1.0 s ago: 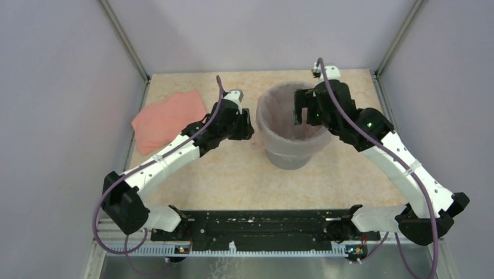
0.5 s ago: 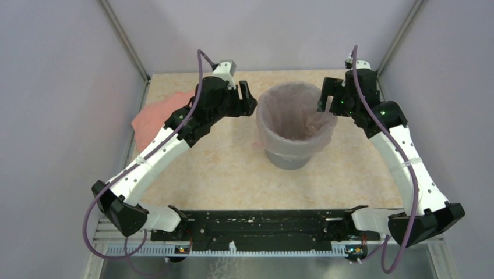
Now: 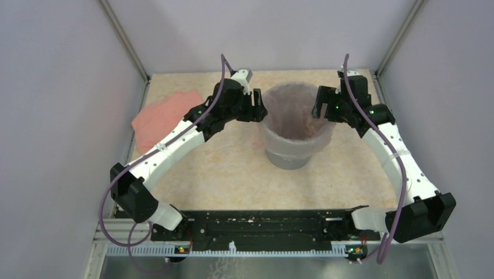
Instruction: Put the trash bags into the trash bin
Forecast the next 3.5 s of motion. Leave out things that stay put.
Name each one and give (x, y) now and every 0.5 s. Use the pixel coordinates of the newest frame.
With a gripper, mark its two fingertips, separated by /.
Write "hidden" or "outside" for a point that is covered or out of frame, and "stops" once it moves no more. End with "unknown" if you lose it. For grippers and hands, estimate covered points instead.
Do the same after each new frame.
robot's left gripper: (252, 110)/(267, 111) (255, 113)/(269, 115) (252, 107)/(270, 109) (242, 98)/(264, 102) (231, 113)/(252, 120) (223, 119)/(244, 126) stops
robot's right gripper: (313, 111)/(335, 114) (311, 114)/(332, 117) (312, 105)/(336, 109) (324, 96)/(349, 100) (329, 111)/(352, 110) (332, 115)/(355, 114) stops

